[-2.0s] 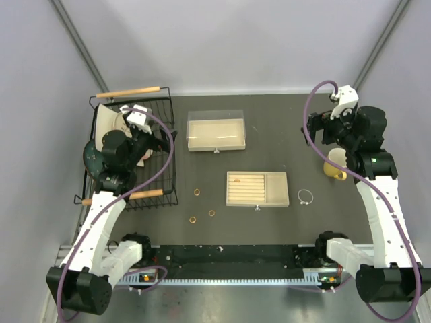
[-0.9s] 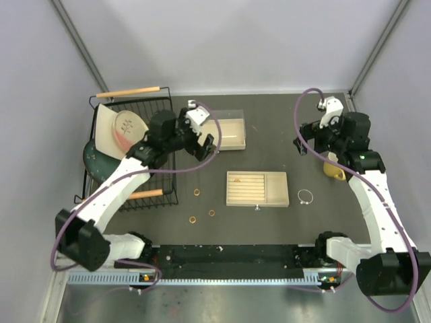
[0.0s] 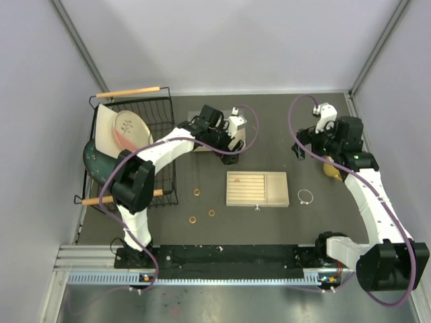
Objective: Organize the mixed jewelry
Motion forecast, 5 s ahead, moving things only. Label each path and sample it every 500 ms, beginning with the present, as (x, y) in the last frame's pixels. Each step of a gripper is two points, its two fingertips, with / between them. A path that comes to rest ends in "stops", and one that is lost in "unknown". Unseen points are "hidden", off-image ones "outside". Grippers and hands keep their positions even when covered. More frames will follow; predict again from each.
silver bracelet: (305, 196) (305, 196) (305, 196) (305, 196) (305, 196) (305, 196) (305, 196) (305, 195) (299, 186) hidden hidden
robot's left gripper: (228, 149)/(239, 163) (228, 152)/(239, 168) (226, 150)/(238, 165) (223, 146)/(235, 162) (224, 141)/(236, 158) (219, 136)/(232, 154) (210, 142)/(225, 160) (202, 141)/(217, 158) (179, 134)/(197, 146) (171, 130)/(191, 141) (168, 131)/(188, 141)
robot's right gripper: (293, 147)/(315, 140) (293, 148)/(315, 140) (293, 148)/(315, 140) (295, 154)/(316, 145) (300, 186)/(316, 172) (298, 199)/(307, 187) (298, 201)/(303, 193) (300, 197)/(301, 197) (295, 181)/(295, 181) (278, 189)/(278, 189) (273, 192)/(273, 192)

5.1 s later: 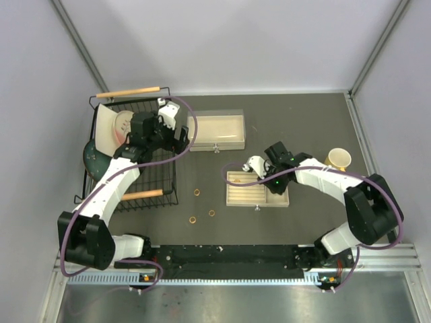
gold ring: (197, 192) (197, 192) (197, 192) (197, 192) (197, 192) (197, 192) (197, 192) (197, 192) (198, 189) (208, 171) (222, 129)
robot's left gripper: (169, 131)/(188, 141) (171, 131)/(189, 142) (193, 153)/(203, 172) (197, 170)/(203, 189) (195, 173)/(198, 190) (195, 175)/(197, 190) (195, 178)/(198, 191) (196, 180)/(198, 191) (198, 187)/(198, 187) (207, 170)/(207, 170) (220, 125)/(220, 125)
robot's right gripper: (273, 191)/(273, 191) (271, 192)/(274, 187) (269, 178)/(274, 170) (272, 178)/(279, 169) (277, 175)/(284, 167) (277, 176)/(284, 168) (277, 176)/(284, 168) (277, 176)/(284, 168) (277, 176)/(284, 169) (274, 159)/(283, 152) (256, 139)/(264, 134)

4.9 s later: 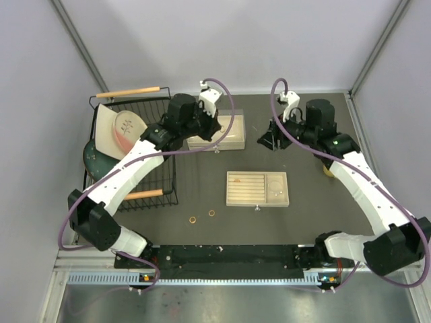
gold ring: (222, 129) (224, 126) (224, 130) (224, 129) (225, 130) (224, 129) (224, 129) (224, 130) (226, 132) (229, 138) (230, 145)
robot's left gripper: (220, 127)/(220, 127) (220, 123)/(220, 123) (222, 128)/(222, 128) (223, 127)/(223, 127) (223, 128)/(223, 128) (221, 128)/(221, 128) (221, 128)/(221, 128) (221, 129)/(221, 129) (213, 127)/(223, 133) (222, 133)/(229, 146) (229, 142)/(230, 149)
robot's right gripper: (258, 140)/(265, 135) (238, 130)/(244, 125) (229, 129)/(234, 125) (226, 130)/(230, 127) (225, 126)/(227, 125) (225, 127)/(227, 125) (223, 129)/(225, 127) (224, 129)/(224, 129) (229, 130)/(229, 130) (231, 140)/(231, 140) (231, 145)/(231, 145)

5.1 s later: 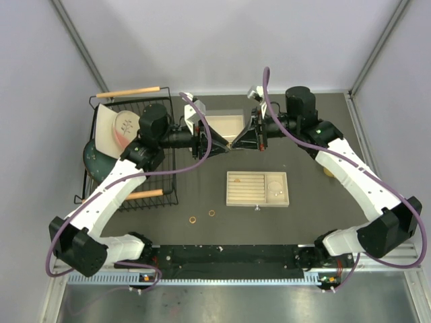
robot's left gripper: (229, 143)/(230, 149) (230, 145)/(230, 146) (231, 145)/(231, 146) (227, 146)/(227, 147) (234, 159)/(234, 160) (247, 172)/(247, 173) (251, 176)/(251, 176) (252, 177)/(253, 178) (252, 180)/(252, 181) stops
robot's right gripper: (231, 145)/(231, 145) (231, 145)/(231, 145) (231, 146)/(232, 145) (244, 137)/(248, 130) (279, 142)/(285, 138) (299, 152)/(305, 150) (302, 152)/(309, 150) stops

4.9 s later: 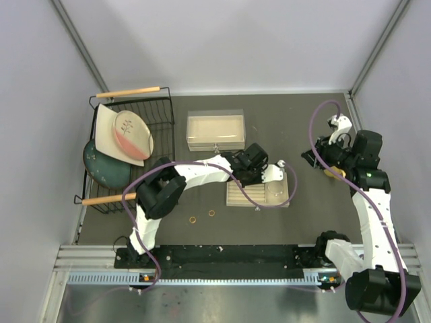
robot's left gripper: (252, 180)/(252, 181) (252, 166)/(254, 177) (242, 140)/(248, 157) (210, 160)/(218, 180) (201, 176)/(208, 194) (206, 188)/(210, 203) (210, 197)/(212, 211) (211, 200)/(213, 212) (212, 205)/(213, 209) (213, 207)/(213, 207) (218, 190)/(218, 190)
robot's right gripper: (303, 153)/(309, 151) (304, 153)/(311, 151) (306, 153)/(318, 149) (300, 157)/(321, 150) (298, 159)/(318, 152) (297, 161)/(316, 153) (296, 162)/(316, 155) stops

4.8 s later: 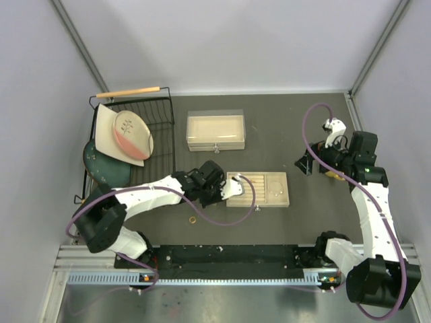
robot's left gripper: (215, 200)/(215, 200) (223, 175)/(223, 175) (233, 142)/(233, 142) (231, 140)/(231, 140) (231, 140)/(231, 140) (231, 140)/(231, 140) (231, 139)/(231, 139) (229, 138)/(232, 140) (219, 130)/(230, 145) (229, 148)/(232, 163) (233, 154)/(234, 163)
robot's right gripper: (296, 162)/(315, 155) (286, 159)/(301, 148) (254, 156)/(263, 144) (237, 146)/(243, 138) (234, 142)/(238, 138) (232, 142)/(235, 139) (232, 142)/(233, 141) (233, 141)/(233, 141) (238, 146)/(238, 146) (238, 154)/(238, 154) (237, 155)/(237, 155)

